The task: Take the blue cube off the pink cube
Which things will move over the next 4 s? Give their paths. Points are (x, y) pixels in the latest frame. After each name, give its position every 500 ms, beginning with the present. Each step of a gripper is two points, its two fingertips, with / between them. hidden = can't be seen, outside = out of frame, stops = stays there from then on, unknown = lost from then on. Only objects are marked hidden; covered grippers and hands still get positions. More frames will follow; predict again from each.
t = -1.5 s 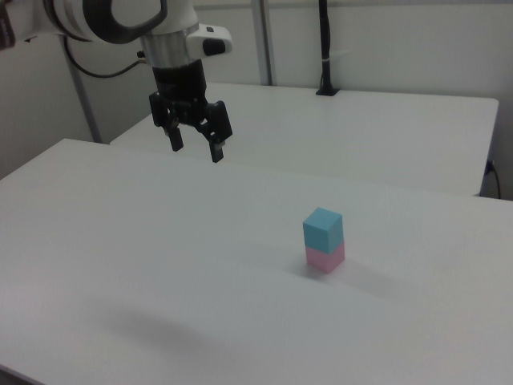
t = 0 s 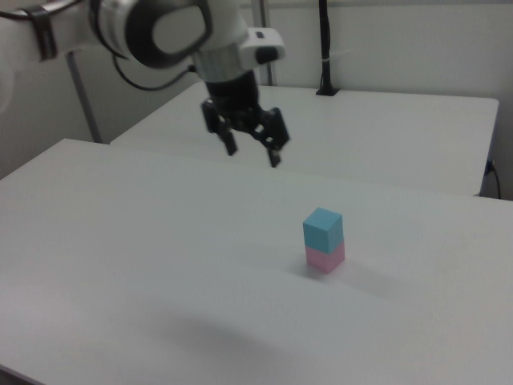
blue cube: (323, 230) (323, 230) (322, 228) (320, 227) (281, 234) (221, 245) (191, 255) (192, 264) (192, 273)
gripper: (274, 164)/(234, 154) (331, 211)/(296, 199) (334, 223)/(300, 212) (333, 228)/(307, 221) (308, 213)/(287, 207) (223, 233)/(202, 225) (201, 265)/(180, 259) (203, 279)/(179, 275) (207, 275)/(184, 269)

